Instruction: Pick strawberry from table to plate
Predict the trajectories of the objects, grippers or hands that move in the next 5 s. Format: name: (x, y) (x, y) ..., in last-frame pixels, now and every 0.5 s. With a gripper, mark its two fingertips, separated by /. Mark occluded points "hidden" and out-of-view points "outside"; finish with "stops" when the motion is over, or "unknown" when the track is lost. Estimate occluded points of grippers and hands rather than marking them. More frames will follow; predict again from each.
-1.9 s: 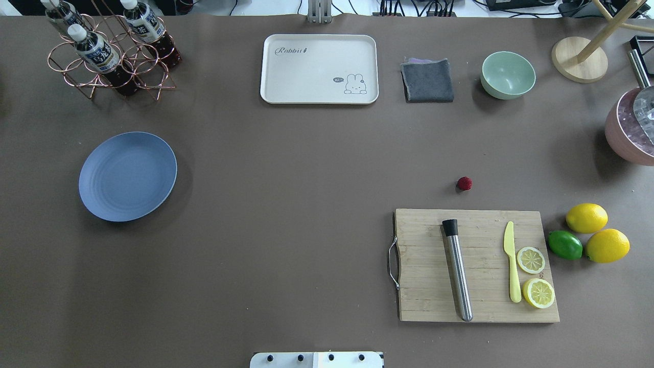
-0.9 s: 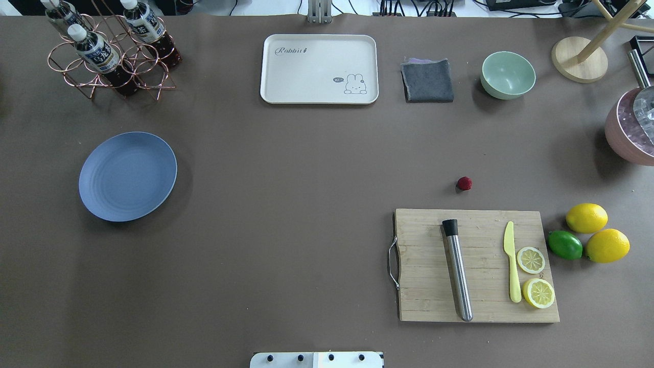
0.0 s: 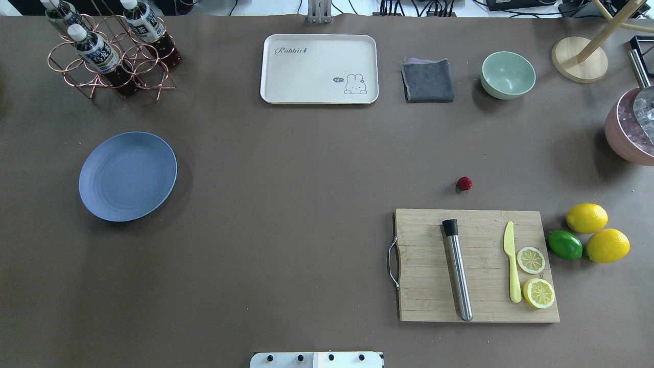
blue plate: (128, 176) (128, 176) (128, 176) (128, 176) (128, 176) (128, 176) (128, 176) (128, 176) (132, 177) (136, 179) (140, 181)
robot's left gripper: outside outside outside outside outside outside (16, 145)/(49, 148) (54, 165)/(83, 167) (73, 176)/(92, 178) (91, 179)/(96, 180) (120, 165)/(122, 165)
robot's right gripper: outside outside outside outside outside (652, 156)/outside (593, 159)/(629, 153) (559, 156)/(594, 152) (551, 156)/(586, 151) stops

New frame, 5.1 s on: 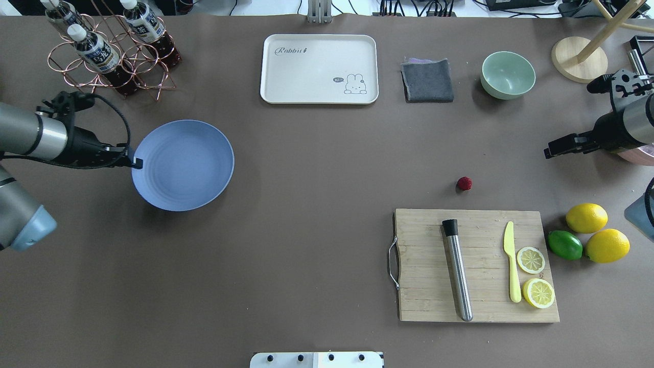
blue plate: (183, 165) (262, 164) (306, 175) (312, 178) (317, 180) stops
robot's left gripper: (141, 164)/(143, 164) (226, 167)/(228, 166) (263, 180)/(264, 180) (267, 182)/(275, 180) (193, 166)/(230, 161) (43, 125)/(86, 133) outside outside outside stops
robot's right gripper: (546, 154)/(581, 149) (546, 154)/(581, 149) (546, 154)/(581, 149) (540, 151)/(575, 148) (501, 148)/(537, 146) (463, 151)/(500, 150) (439, 162)/(475, 163) (444, 177)/(480, 177) (447, 182)/(480, 181) (454, 183)/(474, 182) (448, 180)/(461, 180)

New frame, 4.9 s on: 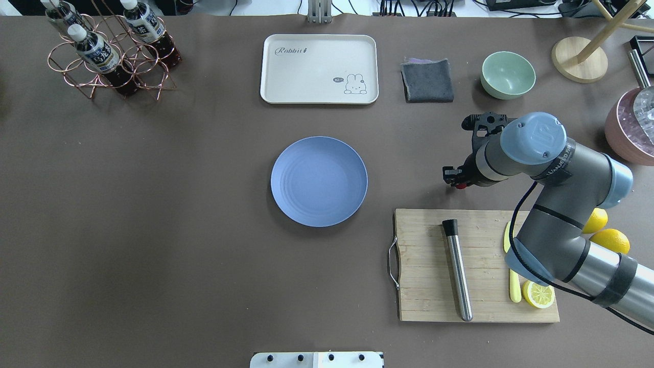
red strawberry: (462, 183) (431, 173) (359, 164) (327, 166) hidden hidden hidden (321, 184) stops
robot's right gripper: (452, 181)/(465, 181) (424, 172)/(437, 172) (349, 161)/(363, 163) (317, 167)/(330, 170) (314, 179)/(327, 182) (314, 181)/(326, 184) (307, 179)/(332, 184) (308, 159)/(345, 167) (392, 128)/(430, 131) (516, 117)/(556, 115) (637, 120)/outside

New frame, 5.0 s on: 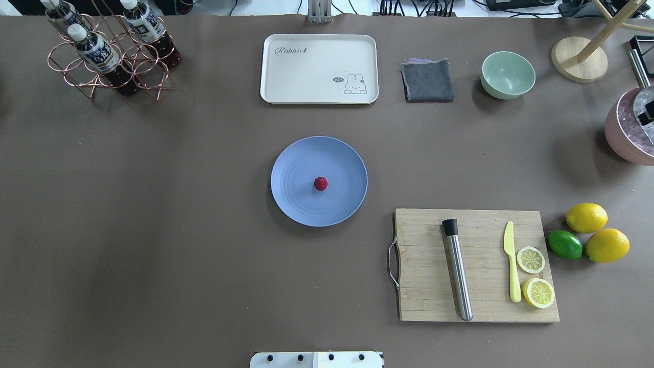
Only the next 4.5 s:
robot's right gripper: (640, 121)/outside outside outside outside outside outside outside outside stops

